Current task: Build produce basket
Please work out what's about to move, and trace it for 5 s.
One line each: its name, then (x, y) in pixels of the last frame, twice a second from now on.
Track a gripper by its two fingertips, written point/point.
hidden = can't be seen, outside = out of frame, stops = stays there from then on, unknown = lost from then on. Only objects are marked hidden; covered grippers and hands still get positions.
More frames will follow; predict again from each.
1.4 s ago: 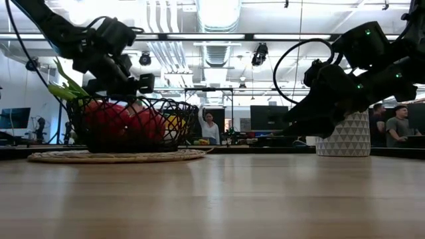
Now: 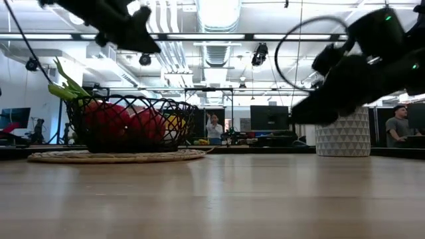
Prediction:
robot's left gripper: (153, 53)/(158, 52) (157, 38)/(163, 35) (167, 57)/(175, 54) (164, 54)/(171, 51) (147, 64)/(152, 60) (118, 67)/(118, 67) (105, 49)/(105, 49) (111, 54)/(111, 54) (110, 58)/(110, 58) (108, 67)/(108, 67) (109, 75)/(109, 75)
robot's right gripper: (291, 114)/(285, 122) (305, 110)/(299, 122) (319, 68)/(306, 78) (341, 68)/(337, 70) (350, 58)/(350, 58) (353, 57)/(353, 57) (353, 58)/(353, 58) (353, 56)/(353, 56) (354, 56)/(354, 56) (337, 67)/(337, 67) (335, 92)/(335, 92)

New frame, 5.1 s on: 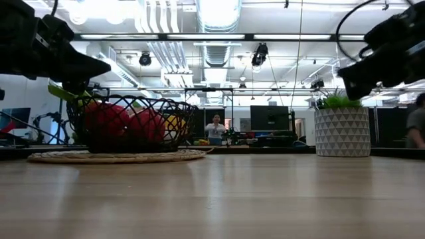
robot's left gripper: (109, 77)/(109, 77) (110, 74)/(110, 74) (100, 67)/(100, 67) (100, 74)/(100, 74) (100, 78)/(100, 78) stops
robot's right gripper: (340, 87)/(340, 87) (353, 57)/(353, 57) (347, 64)/(347, 64) stops

